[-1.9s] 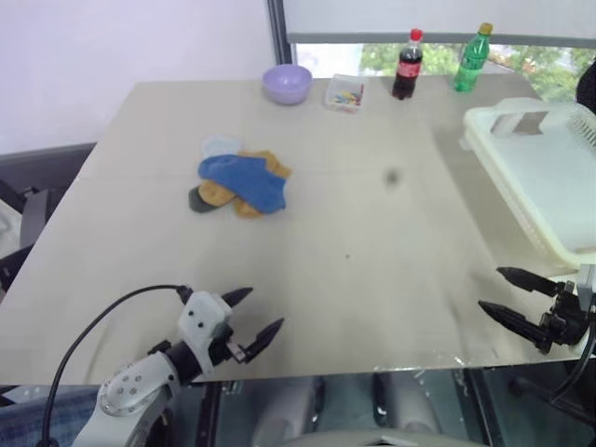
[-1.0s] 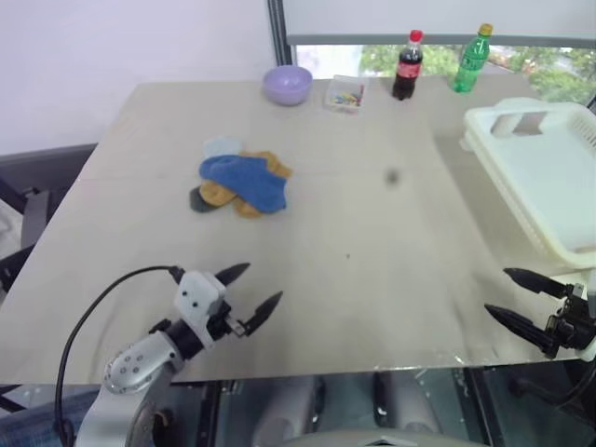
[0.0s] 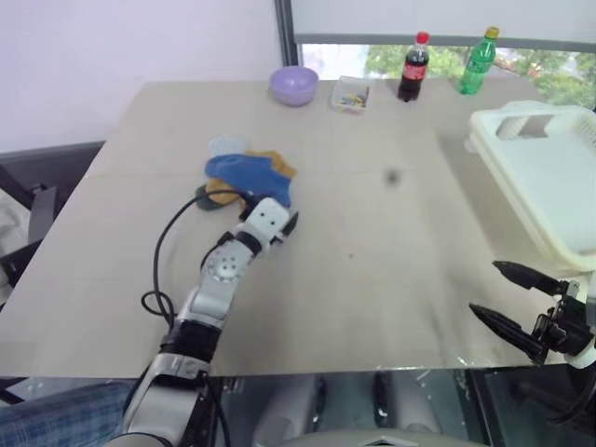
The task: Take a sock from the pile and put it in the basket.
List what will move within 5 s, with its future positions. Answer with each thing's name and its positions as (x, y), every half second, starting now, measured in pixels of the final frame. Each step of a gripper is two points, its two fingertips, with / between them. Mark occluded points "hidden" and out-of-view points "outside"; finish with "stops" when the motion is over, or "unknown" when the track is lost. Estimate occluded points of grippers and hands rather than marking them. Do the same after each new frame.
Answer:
blue sock: (250, 180) (269, 191) (338, 242) (359, 246) (362, 255) (371, 263) (379, 265) (380, 263) stops
left gripper: (264, 196)/(298, 212) (289, 211)/(294, 214) (368, 265)/(374, 270) (397, 258)/(405, 270) (363, 242)/(370, 253) (332, 239)/(336, 249) (331, 290)/(336, 303) (297, 244)/(311, 256) (263, 199)/(287, 210) (250, 181)/(273, 190) (255, 181)/(272, 188)
right gripper: (492, 263)/(468, 305) (494, 260)/(469, 301) (489, 262)/(463, 299) (465, 269)/(439, 297) (432, 273)/(418, 288) (413, 273)/(409, 277) (421, 277)/(409, 295) (439, 248)/(421, 278) (457, 219)/(433, 260) (464, 205)/(437, 251) (463, 204)/(436, 250)

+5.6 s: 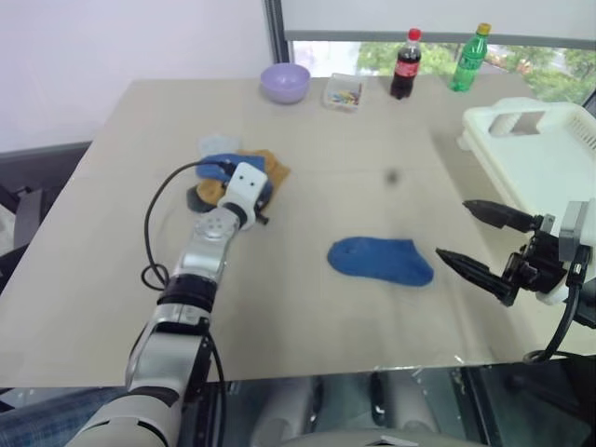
blue sock: (236, 173) (242, 170) (250, 167) (346, 191) (376, 204) (374, 207) (374, 207) (374, 205) (377, 223) (380, 239) (384, 247)
left gripper: (261, 182)/(270, 185) (270, 173)/(276, 177) (278, 162)/(284, 166) (374, 194)/(379, 198) (394, 195)/(415, 208) (342, 164)/(366, 174) (342, 189)/(359, 197) (341, 189)/(346, 192) (335, 210)/(340, 212) (339, 230)/(343, 233) (343, 239)/(347, 242)
right gripper: (462, 203)/(435, 249) (463, 203)/(436, 248) (465, 204)/(438, 248) (476, 207)/(445, 245) (475, 231)/(443, 249) (427, 230)/(403, 233) (407, 229)/(401, 232) (413, 225)/(409, 228) (426, 234)/(423, 237) (428, 245)/(424, 248) (432, 245)/(428, 248)

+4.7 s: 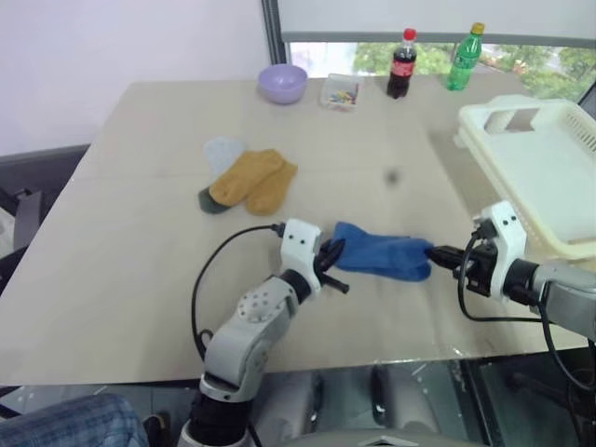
blue sock: (381, 246) (384, 247) (384, 251) (384, 255) (383, 255) (382, 255) (381, 255) (381, 255) (385, 257) (386, 255) (387, 253)
left gripper: (340, 238)/(345, 241) (343, 241)/(348, 245) (346, 242)/(351, 245) (348, 242)/(353, 245) (348, 241)/(353, 244) (347, 240)/(352, 243) (343, 236)/(353, 239) (341, 237)/(352, 241) (356, 259)/(363, 263) (367, 260)/(372, 262) (368, 244)/(372, 246)
right gripper: (428, 250)/(425, 252) (433, 244)/(429, 247) (439, 238)/(423, 248) (436, 231)/(411, 251) (400, 231)/(385, 261) (388, 240)/(378, 262) (386, 242)/(379, 264) stops

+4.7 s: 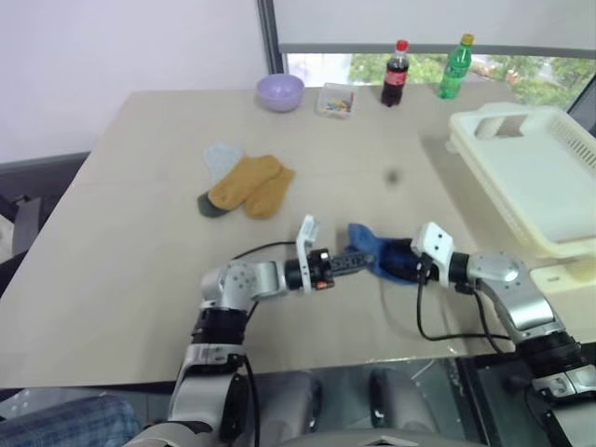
blue sock: (385, 259) (386, 257) (386, 255) (391, 255) (397, 258) (404, 262) (410, 266) (411, 266) (411, 268) (414, 283) (413, 299)
blue sock: (386, 254) (388, 252) (388, 251) (392, 251) (398, 253) (404, 258) (410, 263) (411, 264) (411, 266) (414, 281) (413, 297)
left gripper: (370, 257)/(374, 259) (367, 236)/(371, 238) (362, 226)/(365, 229) (378, 228)/(381, 230) (390, 237)/(394, 239) (400, 249)/(403, 251) (409, 261)/(413, 263) (411, 263)/(414, 264) (409, 264)/(413, 268) (389, 228)/(393, 235) (400, 232)/(405, 235)
right gripper: (385, 245)/(379, 265) (384, 243)/(379, 265) (383, 244)/(378, 265) (384, 246)/(379, 267) (393, 239)/(386, 260) (410, 227)/(398, 249) (426, 215)/(410, 238) (415, 235)/(401, 246) (409, 243)/(404, 247) (410, 258)/(405, 262) (410, 283)/(403, 292)

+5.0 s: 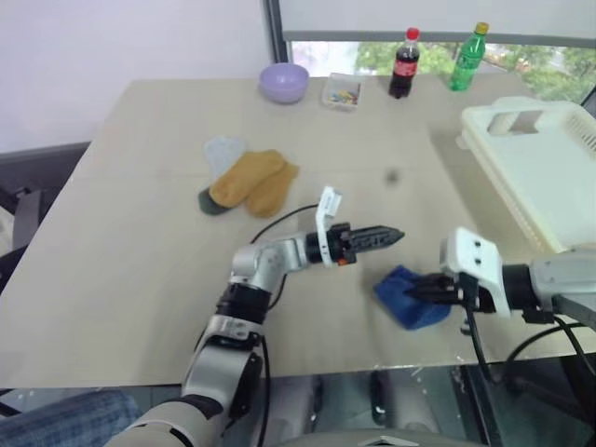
blue sock: (413, 299) (413, 313) (429, 315) (436, 312) (436, 313) (431, 319) (429, 308) (426, 272) (454, 230) (528, 187) (566, 200)
blue sock: (413, 297) (413, 311) (429, 313) (436, 310) (436, 311) (431, 317) (429, 307) (426, 270) (454, 228) (528, 185) (566, 199)
left gripper: (400, 232)/(405, 235) (416, 266)/(425, 277) (415, 293)/(409, 310) (418, 294)/(412, 311) (416, 292)/(412, 308) (414, 286)/(412, 302) (402, 266)/(409, 282) (379, 246)/(386, 265) (375, 234)/(382, 255) (389, 219)/(397, 240) (393, 206)/(401, 227)
right gripper: (410, 283)/(403, 292) (415, 306)/(412, 317) (432, 293)/(428, 301) (443, 280)/(438, 293) (446, 270)/(437, 304) (433, 289)/(428, 309) (432, 291)/(427, 299) (432, 260)/(427, 265) (463, 223)/(458, 226) (540, 184)/(535, 187) (578, 188)/(573, 191)

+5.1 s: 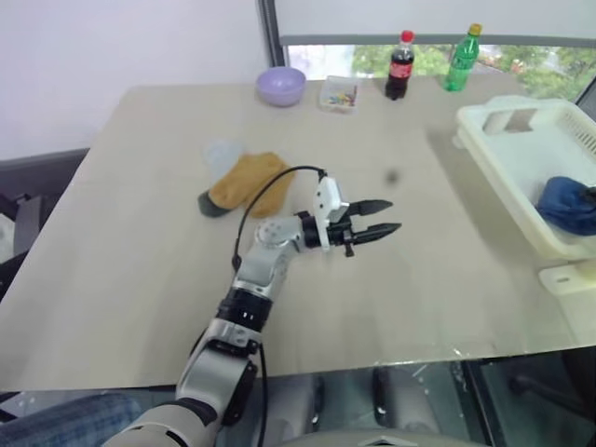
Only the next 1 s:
left gripper: (393, 204)/(401, 224) (374, 197)/(385, 216) (324, 243)/(336, 260)
right gripper: (584, 191)/(579, 195) (562, 160)/(572, 175) (495, 235)/(481, 261)

